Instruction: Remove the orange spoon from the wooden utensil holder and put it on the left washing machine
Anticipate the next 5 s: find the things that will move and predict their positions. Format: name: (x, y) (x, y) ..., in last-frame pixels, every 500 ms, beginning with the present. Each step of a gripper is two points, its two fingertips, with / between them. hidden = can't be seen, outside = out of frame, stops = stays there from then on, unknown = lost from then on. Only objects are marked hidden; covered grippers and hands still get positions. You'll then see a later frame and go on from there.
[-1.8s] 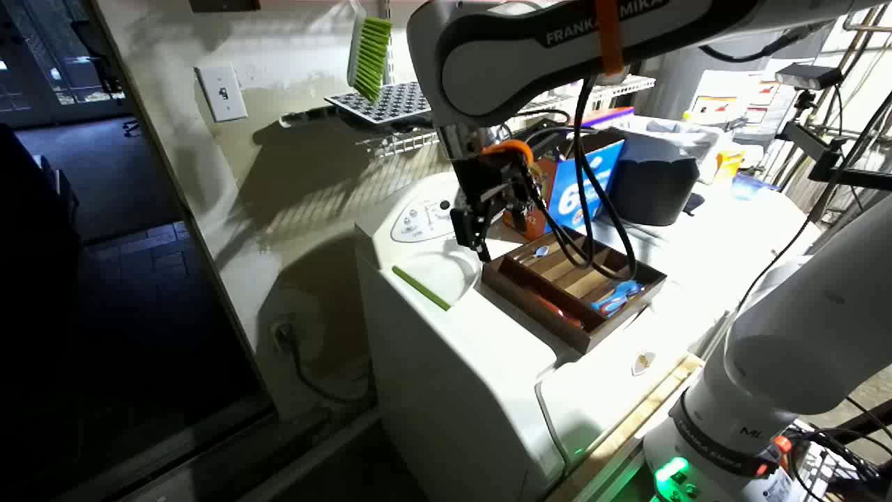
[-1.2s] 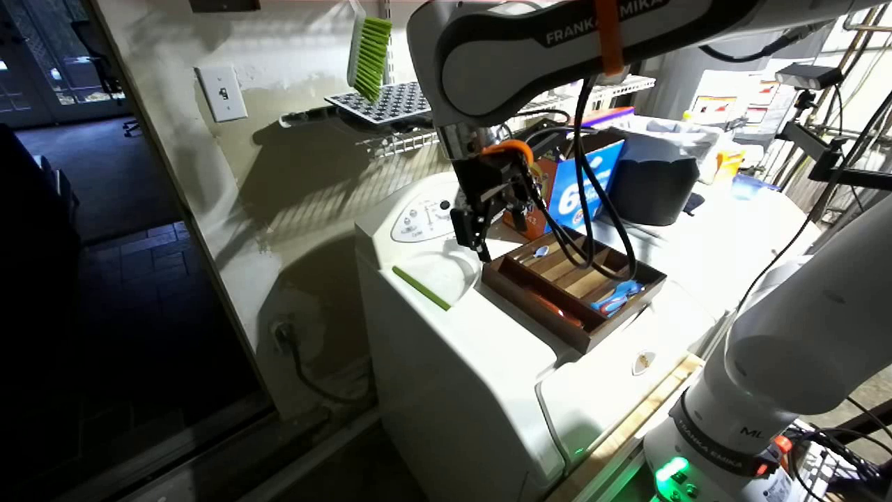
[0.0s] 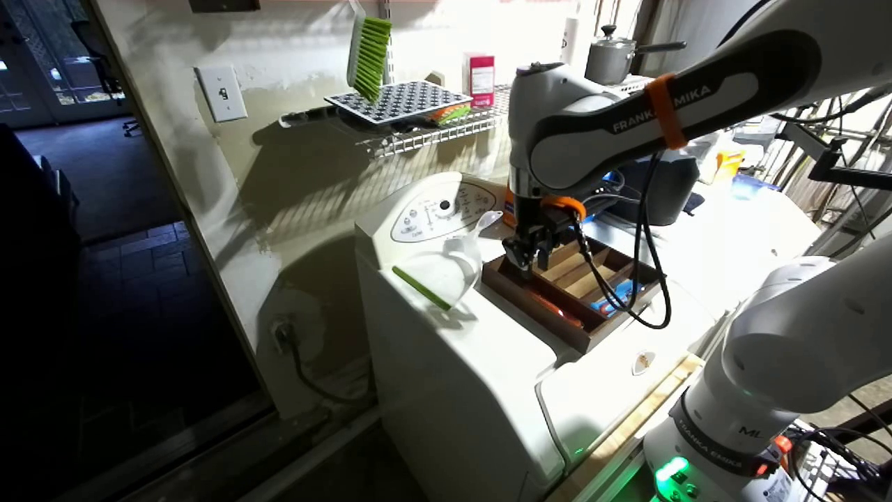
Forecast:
gripper: (543, 268)/(528, 276) (545, 284)/(544, 284) (547, 286)/(546, 286) (554, 301)/(554, 301) stops

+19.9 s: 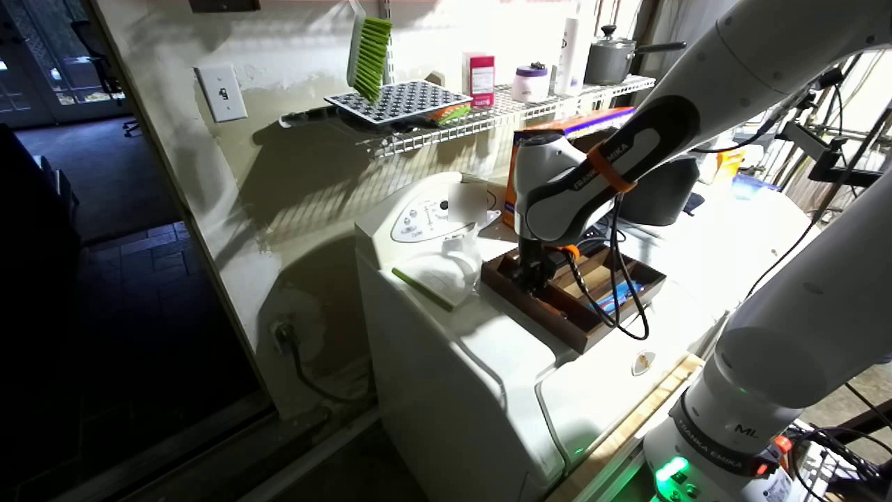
orange spoon: (537, 303) (536, 303) (535, 301) (532, 296) (531, 285) (534, 271) (524, 280) (513, 295) (503, 311) (494, 326) (492, 330)
gripper: (538, 297)/(531, 301) (538, 297)/(530, 302) (535, 298)/(531, 301) (532, 292)/(527, 295) (532, 283)/(527, 286) (536, 265)/(532, 268) (526, 271)/(522, 275) (517, 299)/(512, 303) (499, 314)/(494, 317) (495, 324)/(490, 327) (499, 325)/(490, 331)

